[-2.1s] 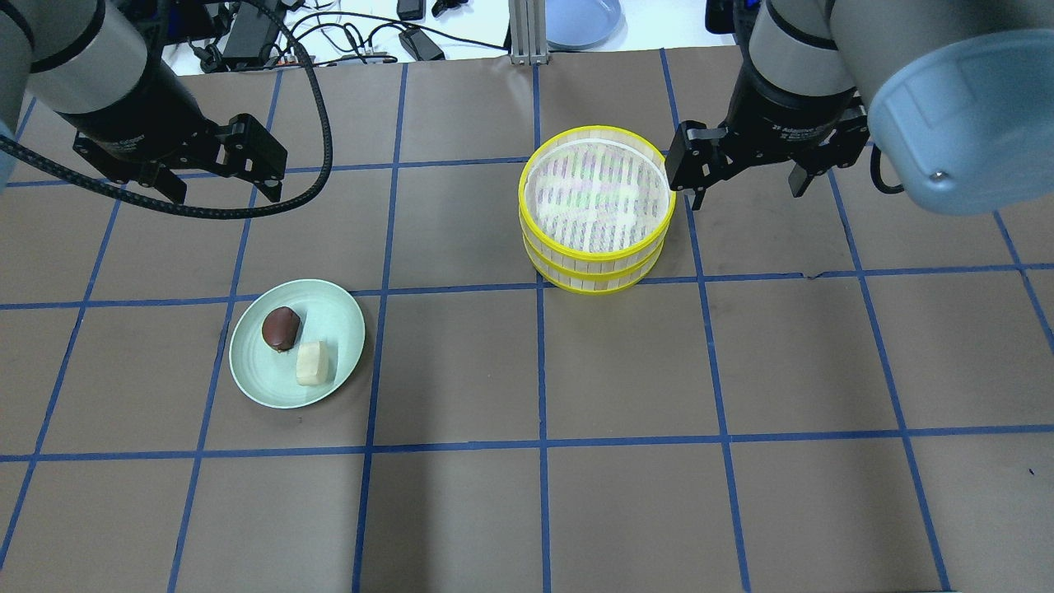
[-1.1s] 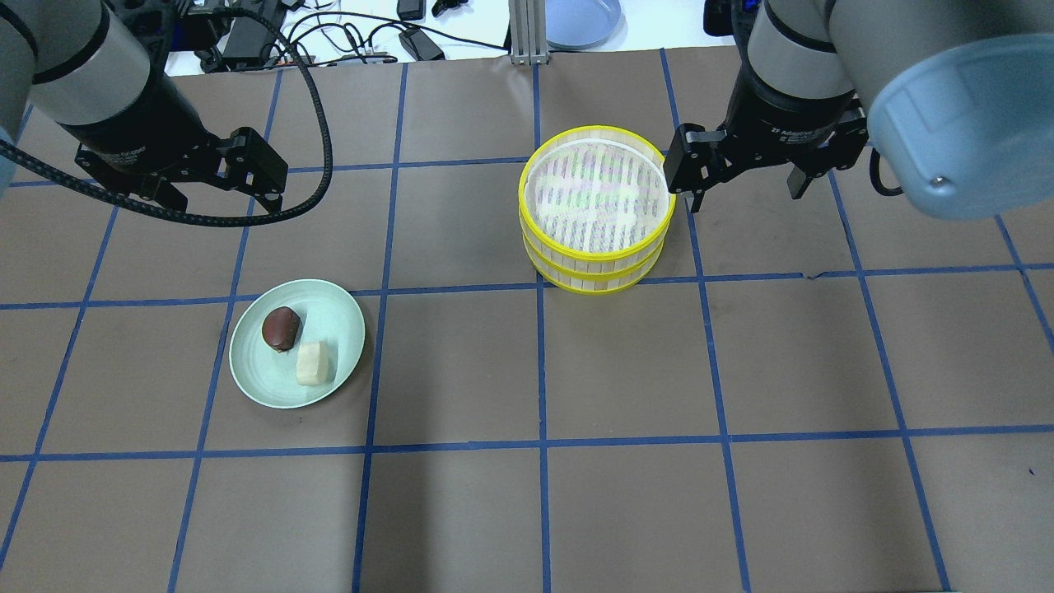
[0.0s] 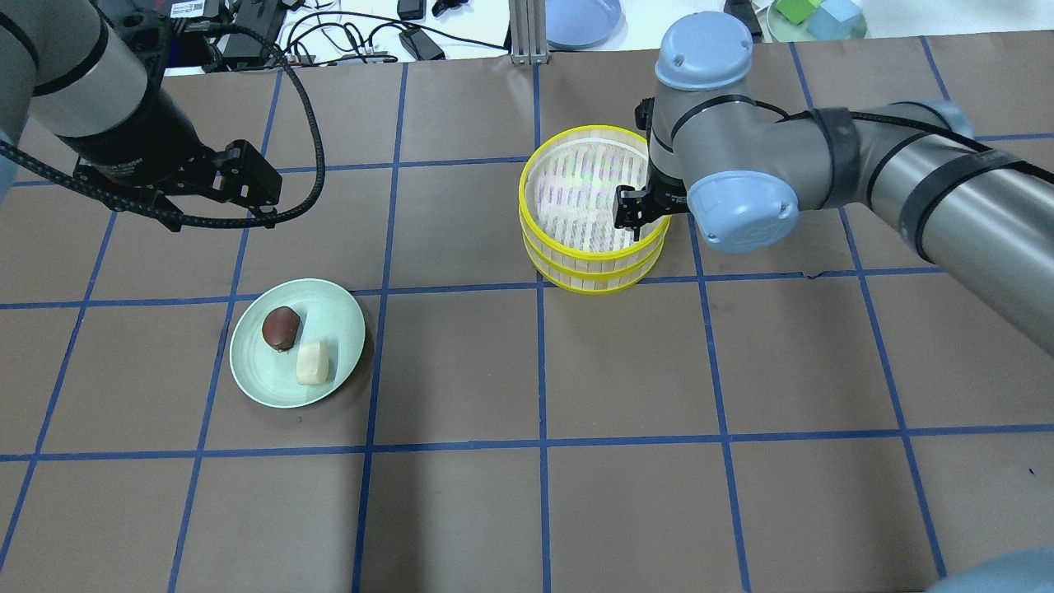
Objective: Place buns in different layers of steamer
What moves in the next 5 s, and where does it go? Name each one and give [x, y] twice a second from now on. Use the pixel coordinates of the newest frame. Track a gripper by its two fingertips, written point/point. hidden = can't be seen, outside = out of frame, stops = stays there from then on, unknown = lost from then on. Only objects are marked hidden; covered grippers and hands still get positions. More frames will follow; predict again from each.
upper yellow-rimmed steamer tray: [596, 201] [591, 204] [594, 197] [633, 189] [702, 189] [737, 190] [738, 191] [736, 202] stops
lower yellow-rimmed steamer tray: [595, 224] [589, 227] [586, 240] [586, 250] stops
white bun: [313, 362] [313, 362] [313, 362] [313, 362] [313, 362] [311, 359] [307, 352] [297, 299] [367, 238] [478, 208] [540, 216]
robot's left gripper: [188, 228]/[273, 224] [205, 276]/[280, 267] [240, 305]/[306, 295] [270, 336]/[330, 328] [277, 356]/[335, 349] [283, 364]/[337, 357] [303, 358]/[316, 356] [297, 297]/[304, 296] [358, 233]/[362, 231] [469, 205]/[473, 202] [540, 211]/[544, 208]
robot's right gripper: [639, 233]/[702, 228] [643, 229]/[674, 228] [665, 203]/[672, 203] [726, 171]/[733, 172] [819, 189]/[827, 190] [830, 191]/[838, 192] [833, 192]/[840, 193] [830, 202]/[838, 203] stops

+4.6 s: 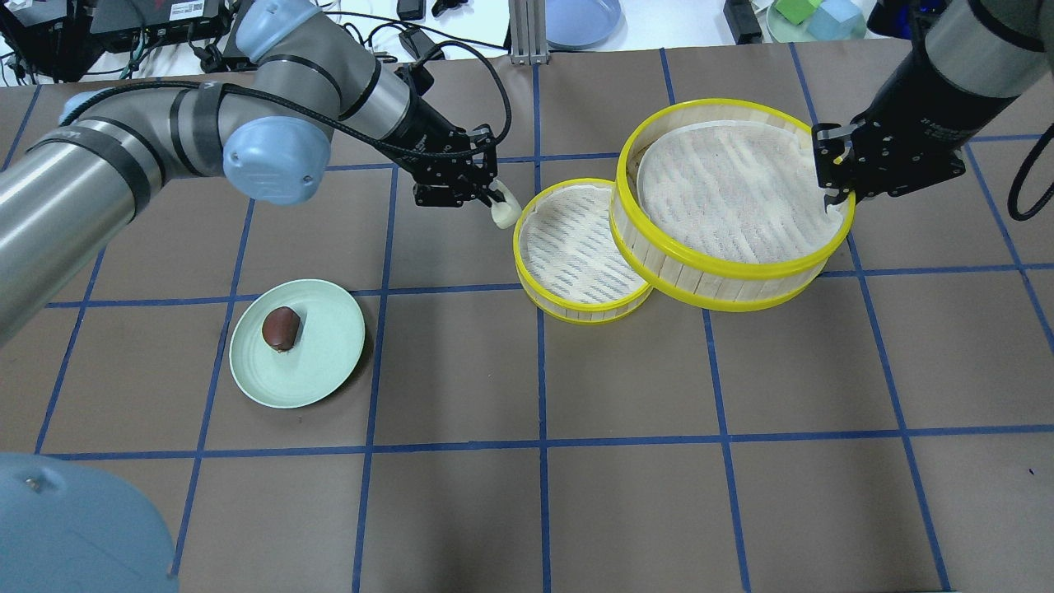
upper yellow-rimmed steamer tray: [733, 204] [733, 204] [733, 205] [733, 206] [734, 213] [735, 220] [702, 219] [640, 215] [591, 219] [587, 226] [591, 230]
white bun: [504, 208] [554, 219] [570, 227] [582, 234] [586, 237] [586, 237] hidden hidden hidden hidden hidden
robot's left gripper: [497, 205]/[501, 202] [551, 215]/[555, 212] [556, 223]/[578, 206] [540, 223]/[587, 185] [476, 221]/[529, 196] [338, 232]/[395, 224] [231, 277]/[284, 282] [236, 317]/[286, 321] [258, 319]/[307, 317] [266, 327]/[309, 325] [283, 328]/[295, 327]
robot's right gripper: [826, 206]/[834, 207] [826, 206]/[834, 207] [826, 206]/[834, 208] [827, 207]/[835, 208] [828, 212]/[836, 213] [828, 222]/[836, 223] [813, 221]/[821, 223] [711, 206]/[718, 206] [661, 211]/[667, 211] [659, 219]/[665, 219] [664, 221]/[669, 221]

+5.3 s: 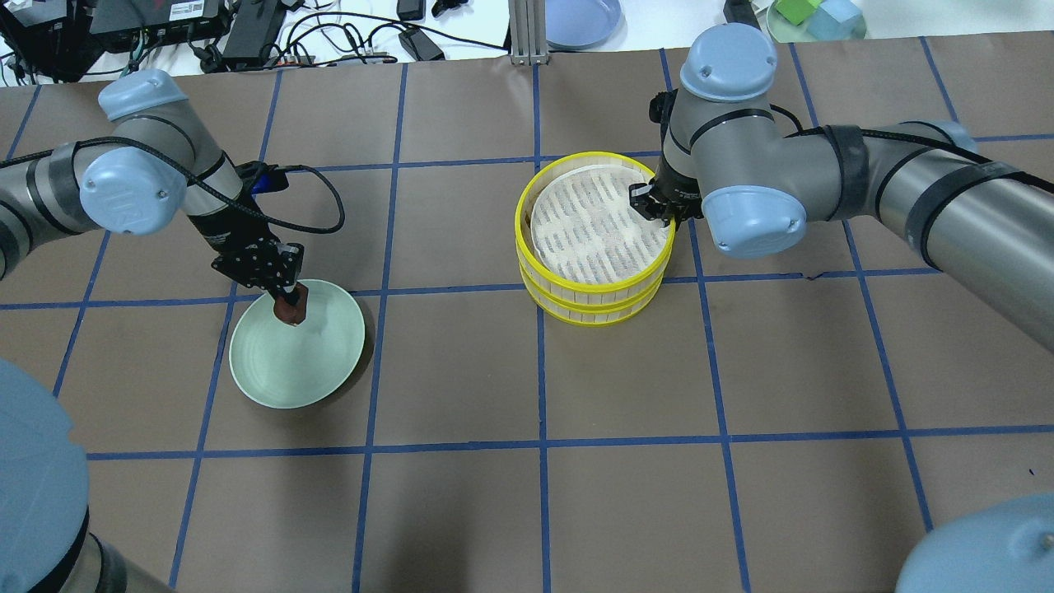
brown bun: [290, 305] [344, 253] [424, 217] [512, 196] [566, 193] [599, 193] [608, 212] [644, 201] stops
robot's left gripper: [290, 303]/[298, 302] [336, 253]/[342, 252] [417, 217]/[423, 213] [506, 190]/[512, 186] [574, 198]/[579, 193] [595, 194]/[601, 188] [578, 195]/[613, 159] [540, 184]/[588, 137] [416, 192]/[475, 168] [266, 198]/[338, 198] [193, 208]/[279, 215]
robot's right gripper: [668, 223]/[674, 223] [674, 206]/[708, 202] [689, 163]/[771, 153] [711, 169]/[804, 160] [705, 154]/[797, 147] [708, 165]/[799, 159] stops

